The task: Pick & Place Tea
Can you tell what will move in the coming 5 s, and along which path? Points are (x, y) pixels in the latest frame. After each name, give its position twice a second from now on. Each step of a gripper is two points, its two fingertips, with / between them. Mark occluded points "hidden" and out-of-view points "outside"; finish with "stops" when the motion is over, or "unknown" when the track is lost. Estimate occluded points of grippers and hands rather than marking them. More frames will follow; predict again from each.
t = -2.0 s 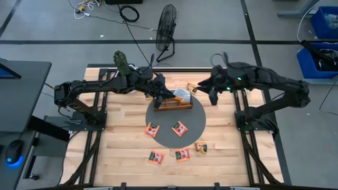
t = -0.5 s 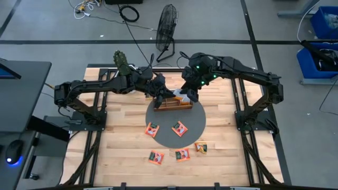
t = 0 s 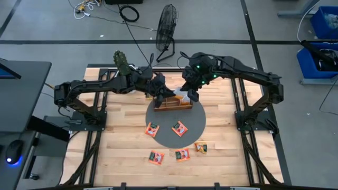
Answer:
robot's left gripper: (175, 94)/(175, 95) (167, 82)/(167, 85) (154, 69)/(154, 72) (146, 65)/(147, 67) stops
robot's right gripper: (181, 91)/(181, 90) (187, 89)/(187, 89) (186, 91)/(186, 91) (185, 95)/(185, 95) (185, 95)/(185, 95) (184, 99)/(184, 99) (183, 98)/(183, 98) (183, 99)/(183, 97) (183, 99)/(183, 94) (180, 109)/(180, 105) (180, 123)/(180, 119)

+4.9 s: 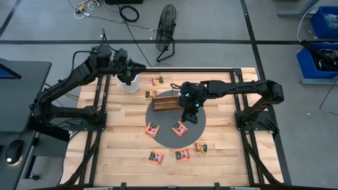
robot's right gripper: (182, 122)/(182, 119) (180, 117)/(181, 114) (190, 126)/(192, 125) (188, 128)/(192, 128) (183, 132)/(186, 130) (181, 125)/(184, 119) (176, 126)/(177, 119) (178, 125)/(178, 118) (179, 126)/(179, 119) (179, 126)/(179, 121) (179, 125)/(179, 123)

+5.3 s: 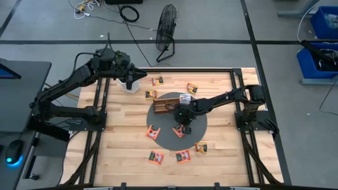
orange tea packet: (180, 130) (174, 124) (171, 117) (173, 104) (169, 86) (170, 78) stops
robot's left gripper: (147, 73)/(147, 75) (147, 73)/(147, 75) (147, 73)/(147, 75) (147, 73)/(147, 75) (149, 71)/(149, 73) (159, 71)/(160, 75) (166, 72)/(166, 80) (168, 76)/(168, 82) (168, 79)/(168, 79) stops
robot's right gripper: (180, 124)/(180, 124) (174, 119)/(174, 119) (171, 114)/(171, 114) (172, 101)/(172, 101) (175, 82)/(175, 82) (177, 73)/(177, 73) (178, 72)/(178, 72) (178, 71)/(178, 71) (178, 71)/(178, 71) (179, 74)/(179, 74) (184, 72)/(186, 65)

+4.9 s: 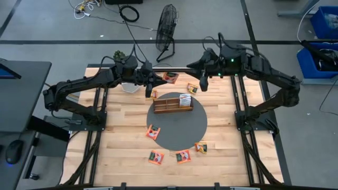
orange tea packet: (171, 77) (170, 78) (170, 79) (170, 79) (174, 76) (173, 81) (173, 92) (174, 97) (174, 99) stops
robot's left gripper: (167, 81)/(167, 82) (167, 81)/(167, 82) (166, 82)/(166, 83) (166, 82)/(166, 83) (161, 76)/(162, 79) (151, 69)/(151, 71) stops
robot's right gripper: (185, 72)/(186, 66) (175, 75)/(176, 68) (171, 78)/(172, 72) (172, 77)/(172, 76) (177, 74)/(177, 74) (175, 79)/(175, 79) (173, 92)/(173, 92) (174, 99)/(174, 99) (174, 100)/(174, 100) (173, 99)/(173, 99) (172, 98)/(172, 98)

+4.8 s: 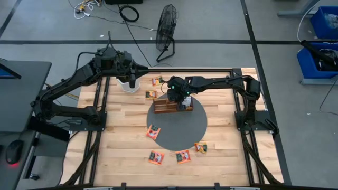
robot's left gripper: (148, 69)/(149, 71) (148, 69)/(149, 72) (148, 70)/(149, 73) (148, 71)/(149, 73) (148, 71)/(149, 74) (148, 73)/(149, 76) (151, 82)/(151, 85) (152, 86)/(153, 89) (153, 94)/(153, 96) (153, 100)/(153, 103) (153, 102)/(153, 105)
robot's right gripper: (173, 100)/(173, 100) (173, 98)/(173, 96) (173, 101)/(174, 96) (179, 105)/(179, 104) (192, 121)/(192, 121) (198, 132)/(198, 132) (196, 141)/(196, 141) (191, 155)/(191, 154) (193, 162)/(195, 160) (187, 159)/(192, 158) (186, 163)/(191, 164)

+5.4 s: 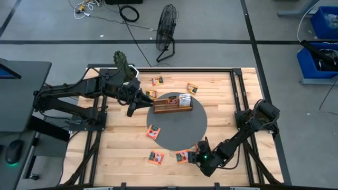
orange tea packet: (183, 156) (182, 157) (178, 156) (176, 151) (171, 139) (169, 122) (169, 107) (168, 102) (168, 102) (167, 98) (166, 92)
robot's left gripper: (153, 102)/(153, 105) (153, 102)/(153, 105) (153, 102)/(153, 105) (153, 102)/(152, 105) (153, 102)/(152, 105) (153, 102)/(153, 105) (156, 99)/(156, 102) (161, 100)/(161, 102) (161, 102)/(161, 102) (161, 96)/(161, 96) (160, 92)/(160, 92)
robot's right gripper: (188, 159)/(193, 159) (184, 159)/(189, 160) (185, 157)/(185, 157) (181, 154)/(181, 154) (173, 146)/(173, 146) (172, 127)/(172, 127) (172, 110)/(172, 110) (171, 107)/(171, 107) (170, 107)/(170, 107) (174, 108)/(176, 108) (185, 107)/(190, 105)

